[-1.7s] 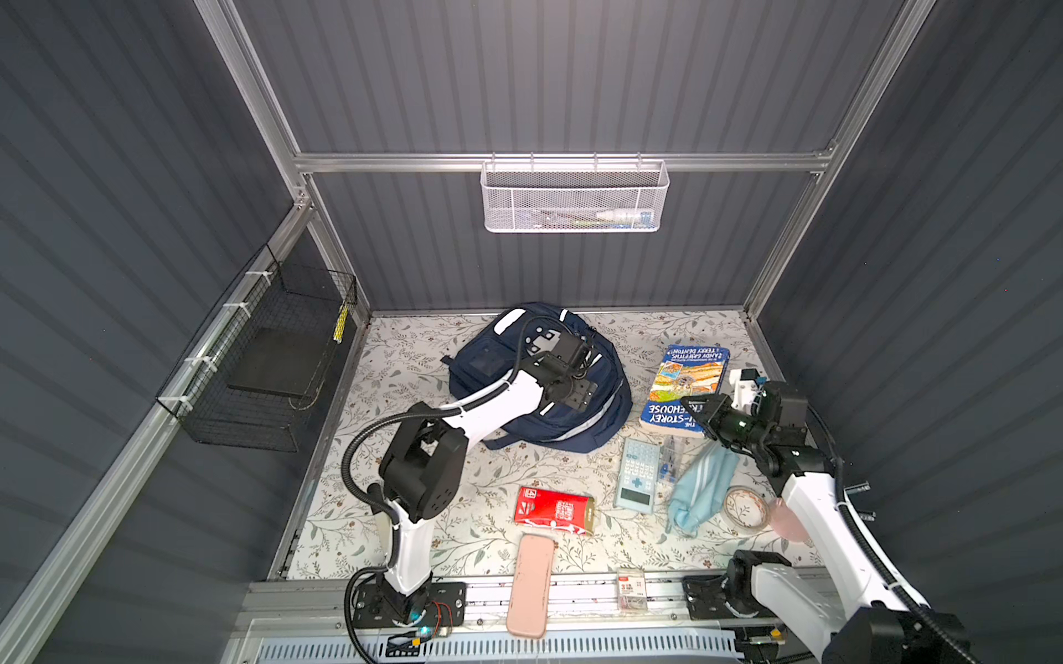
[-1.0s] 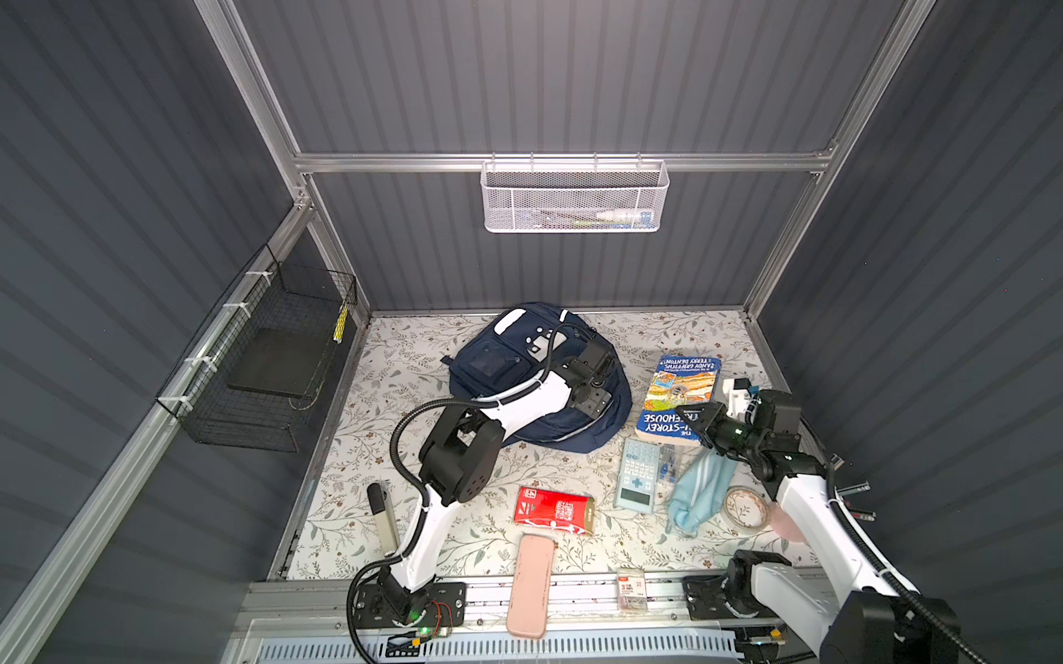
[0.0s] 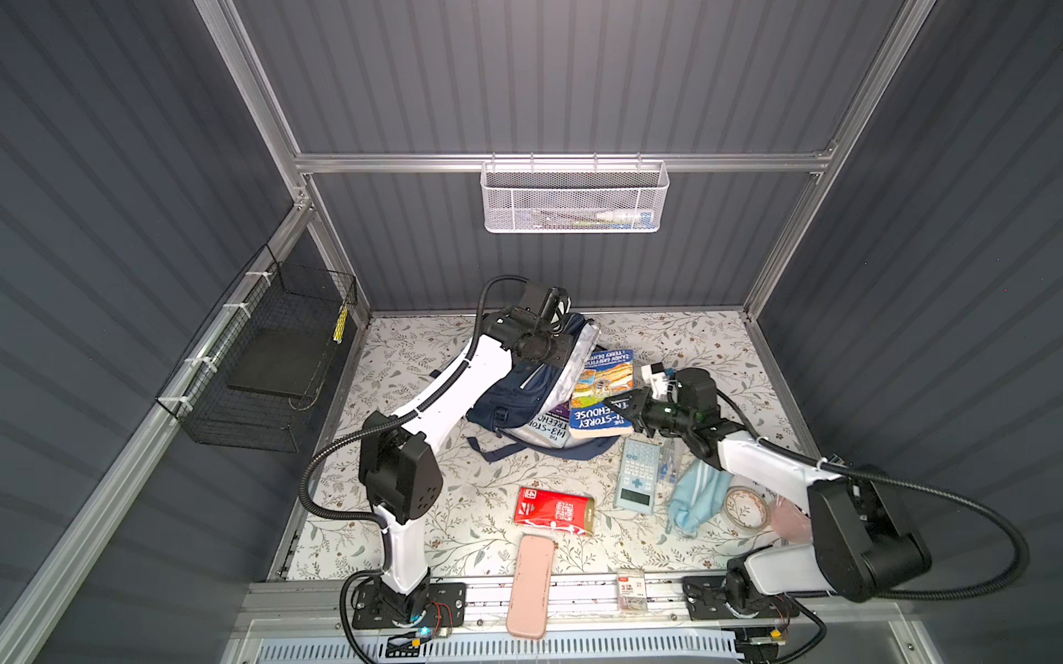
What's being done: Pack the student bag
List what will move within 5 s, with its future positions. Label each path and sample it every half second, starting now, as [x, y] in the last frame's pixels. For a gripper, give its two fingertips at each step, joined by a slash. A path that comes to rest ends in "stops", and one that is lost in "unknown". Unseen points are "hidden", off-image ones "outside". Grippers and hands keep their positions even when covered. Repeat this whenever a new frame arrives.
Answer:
robot's left gripper: [561, 351]/[562, 351] [563, 351]/[564, 351] [568, 366]/[568, 366] [563, 383]/[580, 386] [489, 380]/[523, 370] [459, 426]/[484, 403] [470, 430]/[485, 412] [482, 417]/[482, 416] stops
robot's right gripper: [606, 403]/[609, 407] [545, 382]/[548, 386] [566, 387]/[580, 396] [609, 414]/[635, 419] [582, 440]/[617, 437] [499, 455]/[519, 447] [493, 459]/[509, 453] [489, 450]/[499, 446] [483, 437]/[496, 433] [502, 438]/[503, 438] [541, 456]/[542, 456]

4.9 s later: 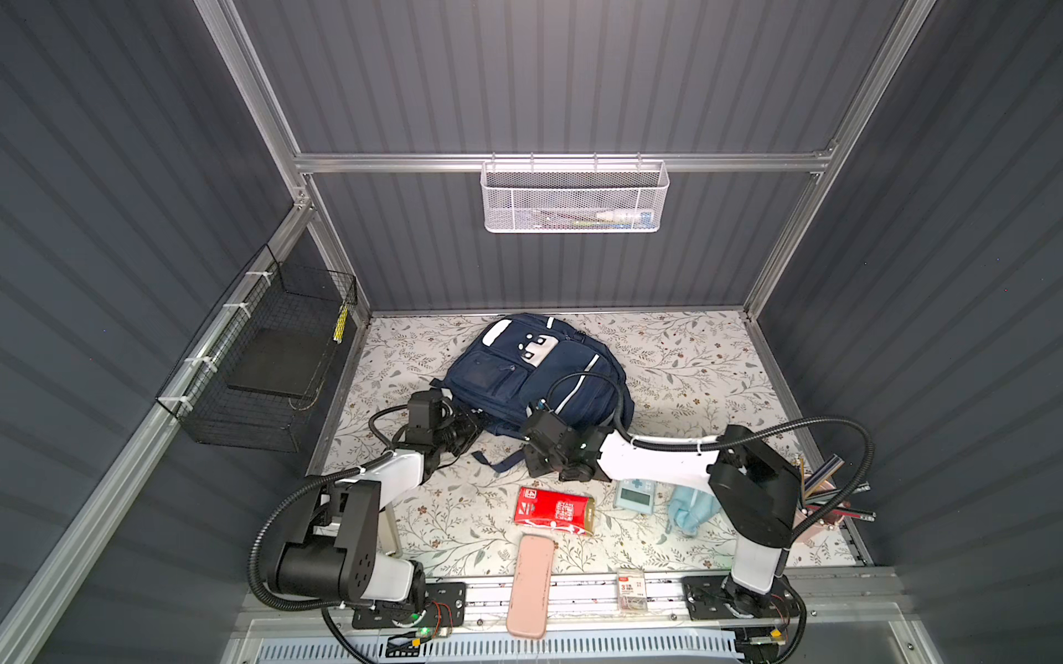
navy blue backpack: [540, 378] [539, 381] [537, 386] [536, 388] [533, 392] [531, 392] [537, 390] [541, 389] [541, 390] [541, 395] [541, 400]
robot's left gripper: [487, 419]/[487, 419] [486, 417]/[486, 417] [473, 410]/[485, 394] [499, 431]/[502, 425] [491, 428]/[492, 426] [487, 428]/[488, 426] [458, 414]/[470, 394] [489, 449]/[496, 434] [490, 433]/[490, 433] [478, 432]/[479, 432] [474, 432]/[479, 423]
robot's right gripper: [532, 452]/[532, 452] [589, 456]/[590, 456] [521, 466]/[522, 465] [499, 462]/[500, 461] [545, 464]/[545, 464] [589, 451]/[590, 451] [523, 470]/[524, 470] [502, 470]/[504, 469] [536, 459]/[537, 458] [600, 443]/[601, 443] [589, 451]/[593, 450]

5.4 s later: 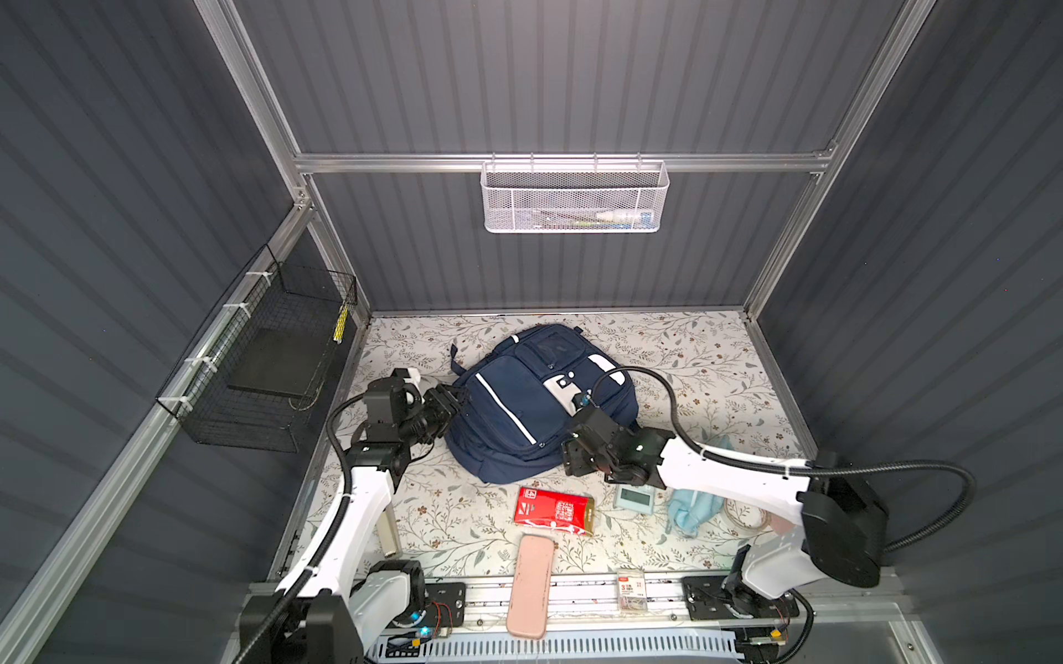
navy blue backpack: [540, 402] [536, 402] [532, 400] [531, 400] [528, 399] [522, 398] [518, 398] [516, 397] stops
robot's left gripper: [459, 407]/[470, 392] [517, 413]/[529, 404] [519, 441]/[531, 433] [509, 434]/[521, 427] [496, 421]/[507, 414] [482, 391]/[494, 386] [518, 442]/[529, 439] [515, 443]/[526, 440] [533, 436]/[546, 431] [534, 444]/[548, 440] [537, 437]/[538, 436]
robot's right gripper: [560, 452]/[588, 443] [588, 417]/[616, 416] [582, 416]/[608, 419] [585, 393]/[605, 399] [575, 407]/[592, 414] [573, 419]/[598, 416] [571, 441]/[581, 414] [563, 423]/[564, 417] [558, 424]/[558, 421] stops

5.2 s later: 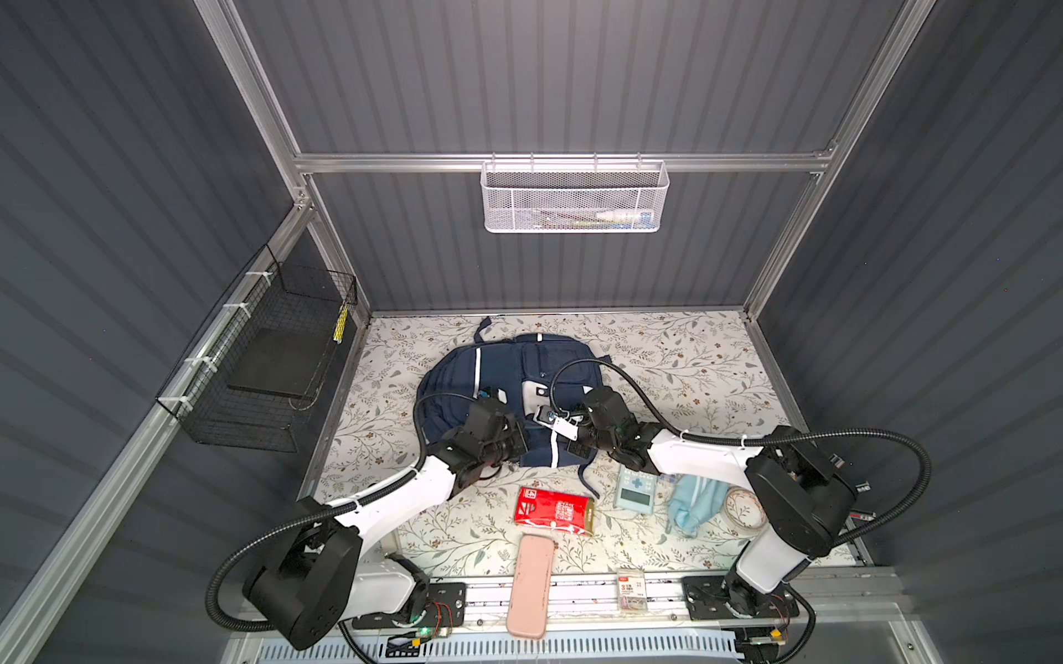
robot's left gripper: [526, 434]/[527, 434] [498, 429]/[499, 429] [517, 434]/[518, 433] [535, 438]/[536, 438] [510, 433]/[511, 432] [501, 429]/[502, 429] [507, 439]/[508, 439] [496, 443]/[507, 436] [497, 445]/[507, 439] [504, 445]/[505, 445] [487, 442]/[488, 441]
robot's right gripper: [552, 426]/[553, 424] [549, 423]/[549, 421] [564, 413]/[567, 406] [551, 430]/[558, 411] [551, 422]/[551, 421] [553, 418]/[554, 418] [539, 443]/[544, 424] [529, 430]/[529, 429] stops

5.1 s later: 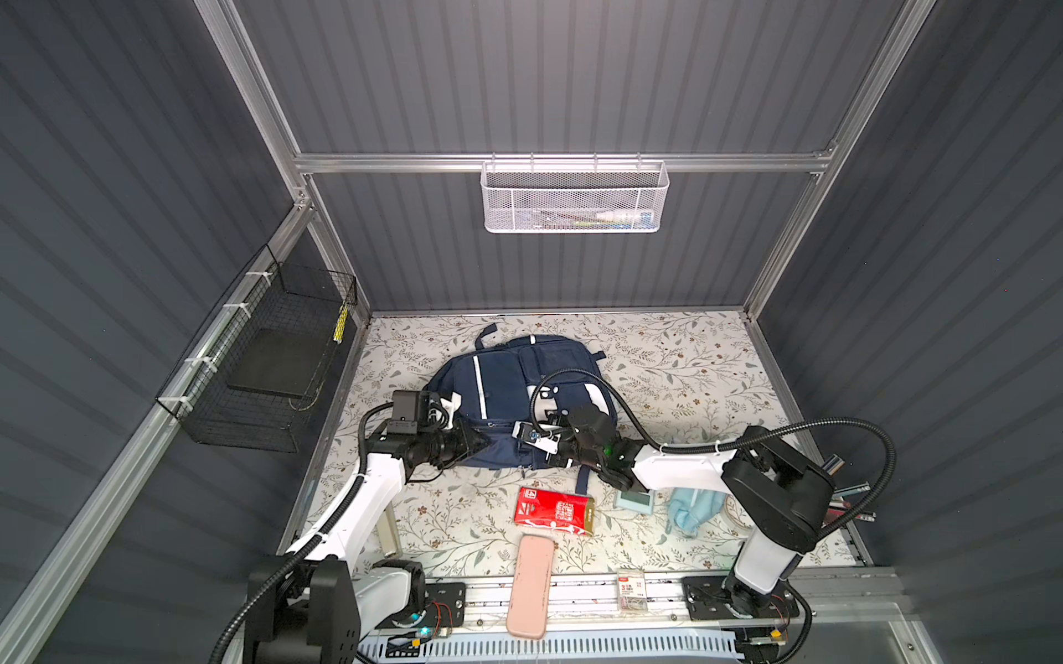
robot's left gripper: [485, 442]/[486, 441] [497, 445]/[498, 444] [514, 452]/[515, 452] [500, 442]/[500, 441] [482, 436]/[482, 435] [524, 449]/[525, 448] [526, 445]/[526, 444] [497, 435]/[498, 434] [488, 434]/[489, 434] [525, 450]/[526, 450] [528, 447]/[529, 447]
robot's right gripper: [528, 431]/[529, 429] [537, 421]/[539, 416] [529, 439]/[534, 420] [530, 429]/[530, 428] [529, 423]/[529, 422] [550, 428]/[557, 406] [533, 425]/[534, 425] [546, 427]/[546, 426] [553, 414]/[553, 414] [564, 425]/[572, 400] [535, 440]/[537, 428]

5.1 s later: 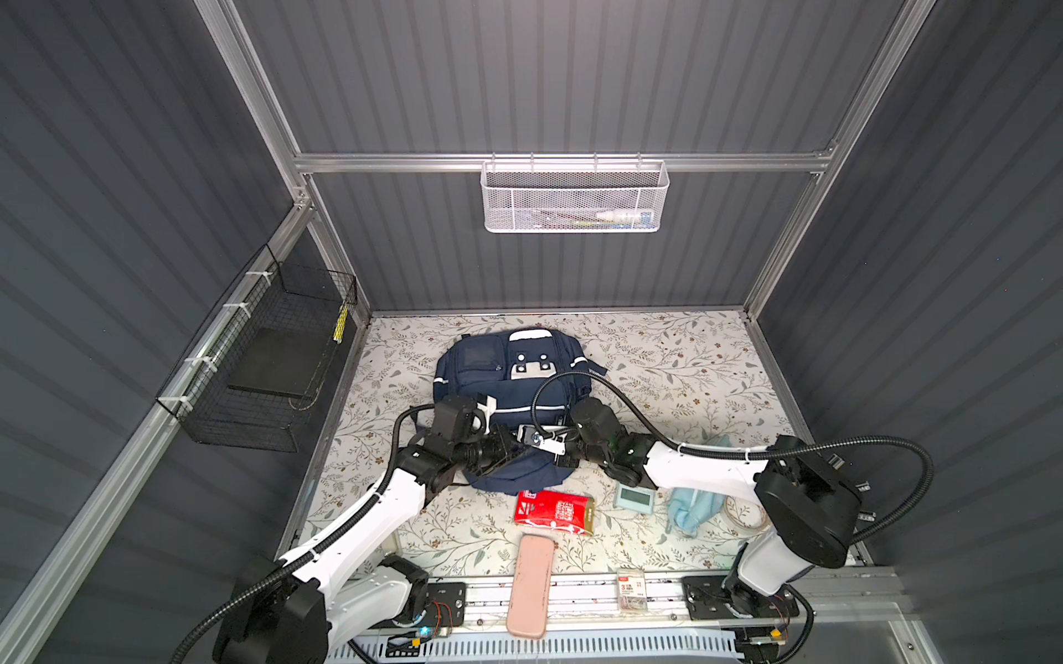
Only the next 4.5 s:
robot's left gripper: [528, 447]/[529, 446] [491, 431]/[492, 430] [504, 441]/[505, 440] [515, 434]/[516, 434] [510, 435]/[511, 435] [495, 427]/[496, 426] [514, 424]/[514, 423] stops
robot's right gripper: [535, 434]/[536, 433] [552, 427]/[552, 426] [562, 411]/[569, 391] [530, 441]/[534, 413] [528, 423]/[528, 423] [531, 419]/[531, 419] [533, 435]/[536, 404] [518, 430]/[520, 402] [520, 430]/[522, 400] [519, 416]/[519, 415]

